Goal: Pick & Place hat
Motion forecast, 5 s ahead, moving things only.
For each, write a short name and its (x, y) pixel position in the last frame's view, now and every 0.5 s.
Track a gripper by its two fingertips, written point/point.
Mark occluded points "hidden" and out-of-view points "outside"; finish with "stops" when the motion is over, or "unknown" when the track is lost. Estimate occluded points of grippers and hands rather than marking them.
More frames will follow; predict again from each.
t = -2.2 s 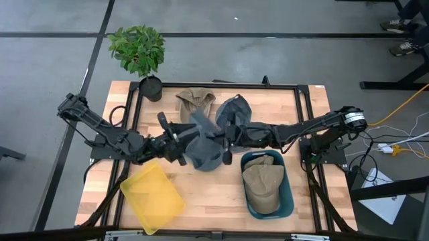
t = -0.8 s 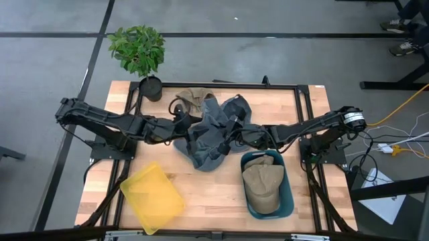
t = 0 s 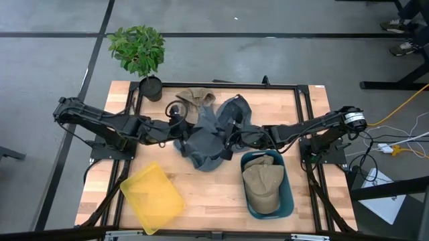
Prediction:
grey-blue baseball cap: (203, 133) (189, 143) (172, 166) (164, 179) (158, 188) (153, 195) (153, 195) (153, 195) (151, 194) stops
robot's left gripper: (202, 127)/(202, 127) (189, 136)/(189, 136) (171, 162)/(171, 162) (155, 182)/(155, 182) (152, 186)/(152, 186) (154, 196)/(154, 196) (151, 195)/(151, 195) (146, 191)/(146, 191) (145, 182)/(145, 186) (134, 177)/(136, 185) (143, 168)/(144, 177)
robot's right gripper: (212, 132)/(213, 129) (210, 148)/(211, 136) (222, 149)/(223, 137) (223, 147)/(225, 135) (223, 147)/(225, 135) (223, 147)/(225, 135) (221, 146)/(223, 134) stops

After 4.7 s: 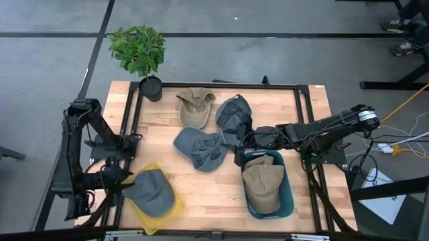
grey-blue baseball cap: (200, 149) (200, 149) (200, 149) (200, 149) (200, 149) (201, 147) (199, 144) (184, 108) (194, 137) (197, 131) (201, 126)
robot's left gripper: (134, 173)/(136, 182) (150, 156)/(152, 166) (174, 154)/(176, 164) (187, 156)/(186, 165) (188, 155)/(186, 161) (189, 148)/(187, 153) (187, 153)/(187, 153) (177, 130)/(177, 130) (178, 152)/(178, 152) (183, 142)/(183, 143) (184, 139)/(184, 140)
robot's right gripper: (220, 144)/(223, 132) (221, 143)/(223, 131) (223, 145)/(225, 133) (225, 146)/(228, 134) (227, 147)/(229, 136) (227, 147)/(230, 136) (228, 148)/(230, 136) (228, 139)/(233, 129) (227, 141)/(231, 131) (217, 142)/(219, 130) (215, 127)/(220, 116)

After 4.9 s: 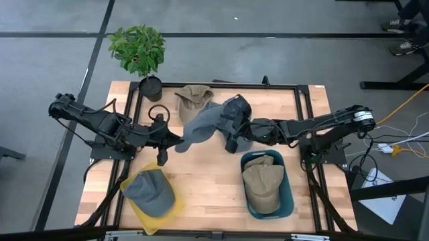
grey-blue baseball cap: (200, 127) (203, 125) (204, 127) (206, 132) (205, 140) (205, 147) (221, 163) (210, 157) (214, 147) (217, 134) (214, 127)
robot's left gripper: (184, 140)/(184, 141) (187, 139)/(187, 140) (188, 141)/(188, 142) (190, 146)/(190, 146) (184, 153)/(184, 153) (178, 152)/(178, 152) (178, 147)/(177, 151) (192, 145)/(191, 156) (203, 143)/(203, 154) (205, 138)/(207, 149) (208, 126)/(213, 137)
robot's right gripper: (216, 127)/(220, 116) (214, 124)/(218, 113) (211, 128)/(213, 116) (210, 130)/(211, 123) (212, 131)/(212, 131) (218, 153)/(218, 152) (224, 162)/(224, 162) (221, 158)/(221, 158) (218, 147)/(218, 146) (214, 135)/(214, 134) (212, 130)/(212, 129)

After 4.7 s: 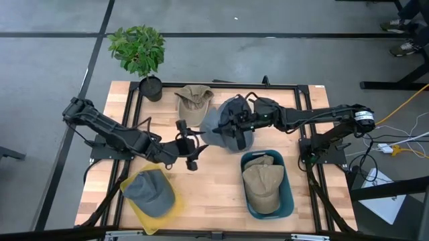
grey-blue baseball cap: (149, 193) (149, 193) (149, 193) (149, 193) (149, 193) (149, 193) (149, 193) (149, 189) (151, 181) (163, 162) (173, 150)
grey-blue baseball cap: (217, 129) (212, 126) (208, 124) (202, 136) (182, 182) (165, 208) (160, 210) (159, 206) (161, 197) (176, 174) (187, 157)
yellow plastic bin: (152, 197) (152, 197) (152, 197) (152, 197) (152, 197) (152, 197) (152, 197) (152, 194) (155, 187) (168, 167) (179, 155)
robot's left gripper: (206, 133)/(209, 144) (211, 126)/(216, 136) (213, 128)/(213, 128) (197, 135)/(197, 136) (183, 180)/(183, 180) (161, 205)/(161, 205) (155, 208)/(155, 208) (158, 205)/(158, 205) (167, 192)/(167, 192) (185, 171)/(185, 171) (193, 156)/(193, 156)
robot's right gripper: (213, 131)/(212, 131) (212, 129)/(212, 129) (212, 130)/(212, 129) (219, 146)/(215, 140) (231, 160)/(224, 154) (227, 157)/(221, 151) (225, 156)/(220, 149) stops

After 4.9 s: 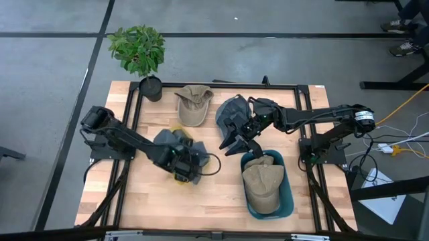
grey-blue baseball cap: (187, 159) (186, 150) (184, 140) (182, 130) (179, 122) (178, 121) (178, 127) (181, 169) (176, 166) (167, 169) (175, 160)
robot's left gripper: (193, 157)/(193, 157) (186, 154)/(186, 154) (177, 141)/(177, 141) (174, 131)/(174, 131) (169, 125)/(169, 125) (168, 123)/(168, 123) (167, 127)/(167, 127) (172, 165)/(172, 165) (173, 167)/(173, 167) (162, 157)/(162, 157) (168, 149)/(168, 149)
robot's right gripper: (225, 155)/(220, 149) (220, 148)/(217, 141) (220, 158)/(219, 150) (218, 162)/(216, 154) (214, 156)/(214, 155) (206, 165)/(206, 164) (197, 184)/(197, 184) (205, 178)/(204, 177) (208, 175)/(207, 174) (205, 167)/(205, 166) (205, 164)/(205, 163)

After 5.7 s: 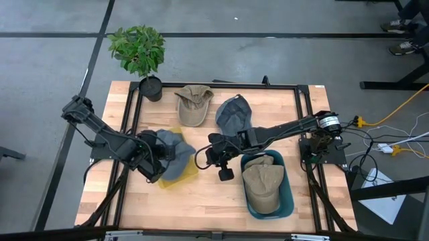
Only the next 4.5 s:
robot's left gripper: (165, 150)/(165, 150) (157, 146)/(163, 148) (159, 144)/(162, 152) (161, 144)/(160, 152) (161, 144)/(160, 151) (161, 144)/(160, 151) (161, 144)/(160, 151) (162, 143)/(160, 150) (162, 135)/(160, 143) (162, 133)/(161, 140)
robot's right gripper: (207, 164)/(207, 163) (208, 164)/(208, 163) (198, 158)/(198, 157) (185, 152)/(186, 143) (177, 149)/(181, 138) (173, 153)/(177, 143) (175, 149)/(175, 148) (179, 152)/(179, 152) (182, 158)/(181, 158) (178, 161)/(178, 161)

